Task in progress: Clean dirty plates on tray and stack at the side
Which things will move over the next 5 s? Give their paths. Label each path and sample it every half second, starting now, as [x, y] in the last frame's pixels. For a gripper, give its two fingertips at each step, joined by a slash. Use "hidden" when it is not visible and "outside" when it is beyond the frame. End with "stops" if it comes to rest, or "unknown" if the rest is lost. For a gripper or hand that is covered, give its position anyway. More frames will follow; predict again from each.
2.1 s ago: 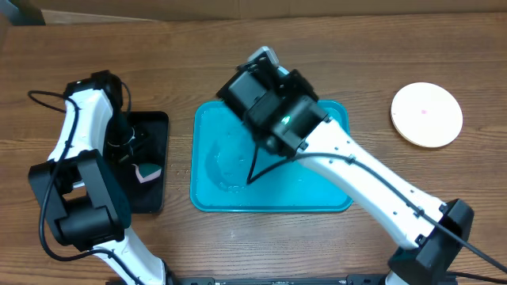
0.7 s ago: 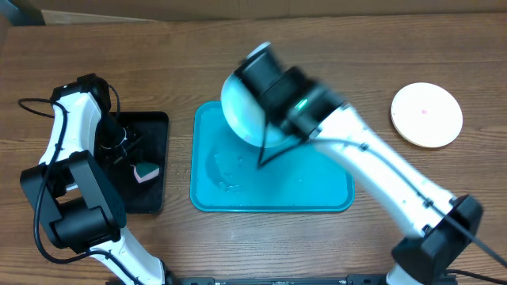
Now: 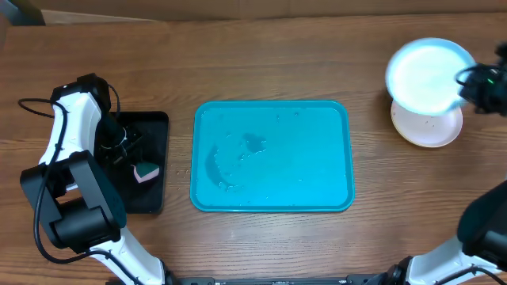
light blue plate: [430, 77] [444, 101] [434, 108] [427, 113] stops
green and pink sponge: [146, 172] [146, 171] [146, 169] [145, 168] [141, 167] [139, 164] stops
robot's left gripper: [138, 163]/[138, 163] [138, 162]/[138, 162] [138, 162]/[138, 162] [139, 160]/[142, 157] [111, 156]/[138, 130] [111, 136]/[149, 110] [156, 198]/[196, 181] [159, 209]/[196, 188] stops
robot's right gripper: [471, 97]/[471, 98] [474, 121]/[475, 122] [445, 101]/[474, 124] [359, 86]/[386, 97] [296, 104]/[324, 104] [307, 129]/[337, 127] [328, 192]/[360, 170] [337, 201]/[372, 177] [337, 201]/[372, 177] [337, 197]/[373, 173] [335, 189]/[371, 165]

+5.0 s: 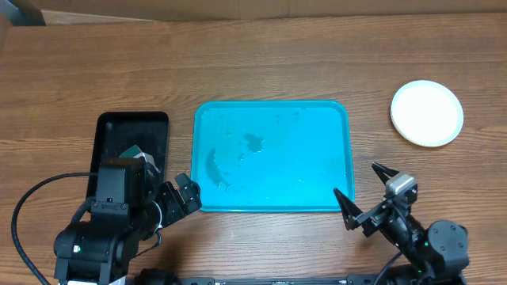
robot's left gripper: [159, 209]/[196, 188] [159, 209]/[196, 188] [159, 209]/[196, 188] [159, 209]/[196, 188] [159, 209]/[196, 188] [159, 209]/[196, 188] [159, 209]/[196, 188] [159, 206]/[198, 188] [183, 170]/[220, 181] [167, 158]/[206, 170] [157, 165]/[198, 172]
robot's right gripper: [335, 189]/[371, 165] [336, 182]/[374, 157] [348, 170]/[388, 154] [375, 159]/[414, 161] [377, 159]/[417, 160] stops

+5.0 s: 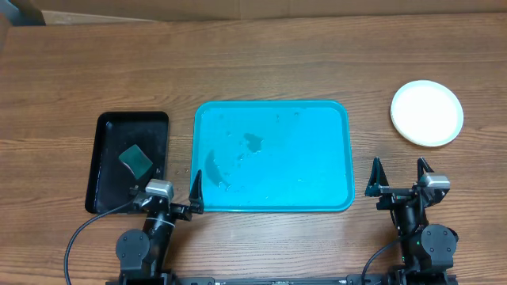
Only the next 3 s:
robot's left gripper: [157, 165]/[198, 172] [146, 167]/[188, 168] stops

